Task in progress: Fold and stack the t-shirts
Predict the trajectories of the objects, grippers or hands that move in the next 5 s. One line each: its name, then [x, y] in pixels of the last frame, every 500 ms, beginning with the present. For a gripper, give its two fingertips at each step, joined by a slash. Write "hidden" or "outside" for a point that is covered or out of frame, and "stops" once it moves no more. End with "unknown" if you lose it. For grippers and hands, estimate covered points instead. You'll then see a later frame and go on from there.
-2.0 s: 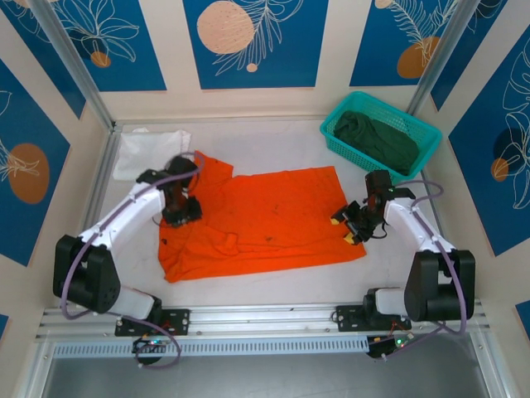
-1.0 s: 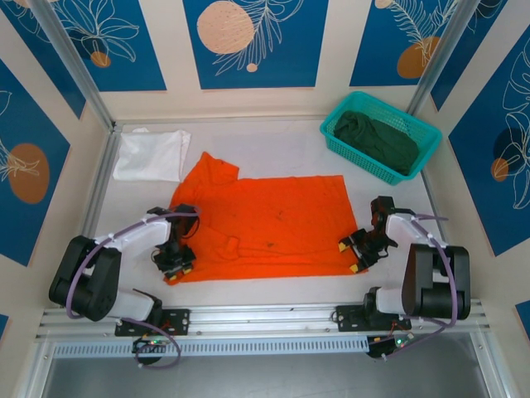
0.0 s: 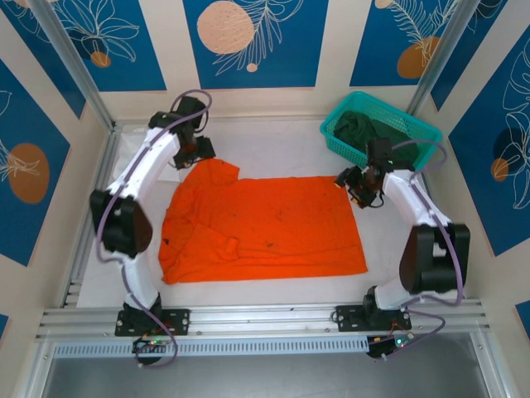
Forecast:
robot's left gripper: [187, 164]/[206, 158] [195, 150]/[212, 146] [200, 152]/[212, 149] [206, 152]/[212, 150] [208, 152]/[214, 151] [209, 150]/[209, 150] [212, 154]/[212, 154] [201, 183]/[201, 183] [190, 202]/[190, 202] [189, 206]/[189, 206] [187, 209]/[187, 209]
robot's right gripper: [339, 186]/[353, 198] [336, 165]/[348, 172] [338, 165]/[348, 170] [338, 167]/[349, 172] [337, 164]/[349, 170] [332, 167]/[345, 173] [336, 171]/[347, 178] [338, 170]/[349, 177] [337, 171]/[348, 178] [335, 169]/[345, 175] [332, 170]/[342, 175]

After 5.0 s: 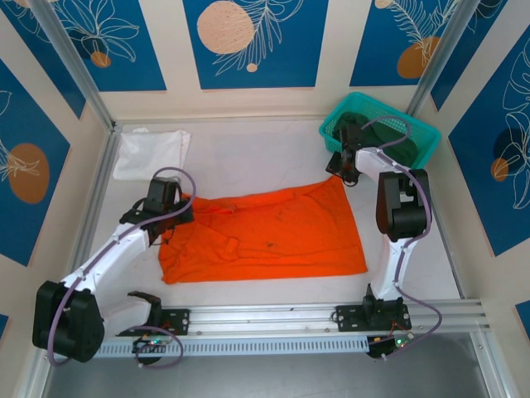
robot's left gripper: [187, 209]/[187, 209] [185, 211]/[185, 211] [180, 212]/[180, 212] [180, 212]/[180, 212] [180, 212]/[180, 212] [181, 214]/[181, 214] [181, 214]/[181, 214] [185, 196]/[185, 196] [193, 162]/[193, 162] [200, 146]/[200, 146] [191, 182]/[191, 182]
robot's right gripper: [332, 170]/[342, 175] [329, 171]/[339, 175] [325, 175]/[335, 178] [311, 175]/[324, 175] [316, 178]/[329, 177] [322, 179]/[335, 177] [326, 179]/[333, 178] [326, 175]/[328, 175] [335, 186]/[335, 186] [338, 189]/[338, 189] [340, 202]/[341, 202]

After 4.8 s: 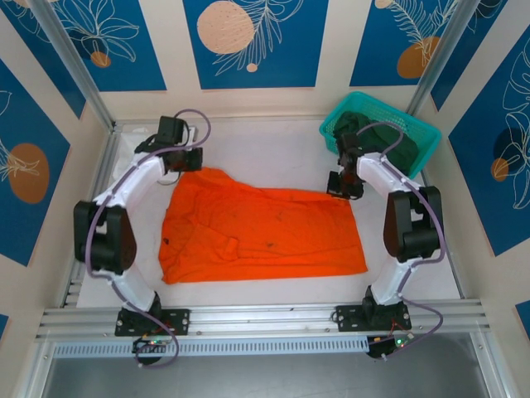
orange t-shirt: [258, 230] [262, 242] stops
robot's left gripper: [198, 162]/[198, 162] [184, 217]/[184, 217] [158, 222]/[172, 217] [180, 215]/[187, 213] [170, 216]/[181, 214] [177, 204]/[192, 199] [182, 243]/[196, 237] [182, 241]/[196, 235] [175, 241]/[190, 236] [173, 241]/[188, 236] [174, 216]/[192, 210]
robot's right gripper: [338, 196]/[338, 196] [343, 215]/[344, 216] [351, 211]/[363, 217] [325, 215]/[331, 217] [331, 207]/[342, 213] [337, 221]/[348, 230] [343, 232]/[352, 240] [344, 239]/[350, 244] [349, 233]/[350, 233] [354, 221]/[356, 223] [355, 212]/[366, 222]

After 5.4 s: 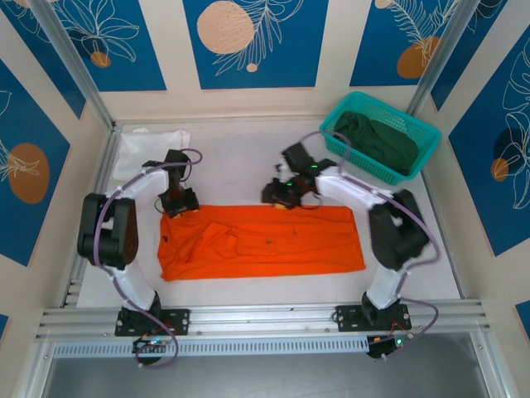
robot's right gripper: [264, 202]/[274, 205] [206, 216]/[215, 215] [209, 220]/[218, 219] [209, 222]/[215, 221] [210, 222]/[219, 221] [218, 229]/[219, 228] [224, 242]/[227, 241] [236, 247]/[243, 243] [209, 235]/[210, 235] [222, 254]/[225, 254] [284, 214]/[295, 217]

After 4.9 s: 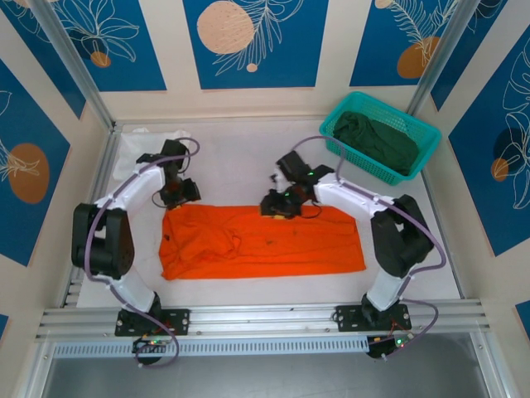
orange t-shirt: [261, 241] [268, 230] [275, 222] [282, 216] [288, 211] [290, 199] [279, 197] stops
robot's left gripper: [182, 206]/[195, 201] [194, 227]/[205, 222] [238, 164]/[251, 160] [231, 162]/[249, 158] [232, 176]/[246, 174] [254, 151]/[267, 146] [224, 149]/[246, 142] [219, 189]/[237, 183] [240, 266]/[254, 261] [251, 274]/[259, 272] [247, 274]/[247, 274]
robot's right gripper: [262, 215]/[271, 216] [303, 224]/[313, 228] [311, 230]/[323, 237] [312, 236]/[325, 242] [303, 261]/[312, 263] [274, 259]/[283, 262] [233, 245]/[245, 251] [299, 225]/[313, 235] [317, 260]/[327, 268] [316, 255]/[323, 261] [313, 267]/[313, 268]

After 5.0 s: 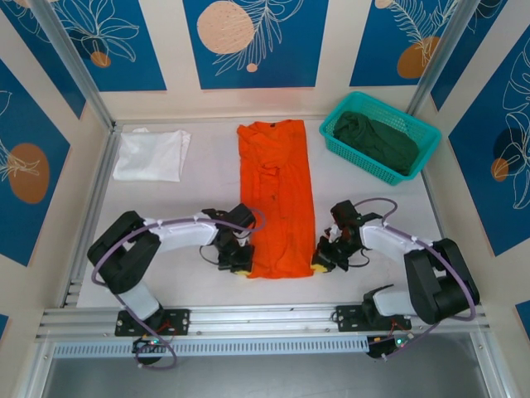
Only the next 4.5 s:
orange t-shirt: [277, 200] [271, 207] [272, 186] [272, 181] [274, 178] [274, 179] [274, 179] [259, 209] [254, 218] [253, 219]
robot's left gripper: [248, 274]/[248, 274] [232, 281]/[232, 281] [243, 211]/[243, 211] [242, 185]/[242, 185] [238, 183]/[242, 179] [231, 174]/[240, 169] [253, 216]/[256, 216] [231, 253]/[236, 252] [216, 252]/[227, 251] [228, 239]/[242, 233]
robot's right gripper: [313, 267]/[313, 267] [309, 278]/[309, 278] [307, 210]/[307, 211] [308, 192]/[308, 192] [306, 178]/[308, 181] [311, 172]/[319, 183] [292, 220]/[293, 220] [285, 255]/[285, 255] [276, 239]/[276, 239] [267, 233]/[268, 233]

